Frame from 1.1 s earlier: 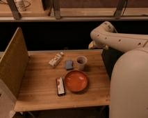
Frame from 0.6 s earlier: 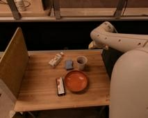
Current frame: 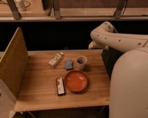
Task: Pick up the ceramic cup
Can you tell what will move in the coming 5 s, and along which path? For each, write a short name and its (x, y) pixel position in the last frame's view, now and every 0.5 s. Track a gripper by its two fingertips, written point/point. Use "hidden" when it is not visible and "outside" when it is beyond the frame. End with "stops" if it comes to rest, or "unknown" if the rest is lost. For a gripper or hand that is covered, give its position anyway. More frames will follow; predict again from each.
robot's right gripper: (90, 49)/(106, 49) (90, 49)/(106, 49) (90, 49)/(106, 49) (86, 54)/(102, 54) (87, 57)/(102, 56) (84, 61)/(98, 60) (84, 61)/(98, 60) (82, 62)/(96, 61) (82, 65)/(95, 64) (84, 67)/(91, 67) (86, 65)/(87, 65)

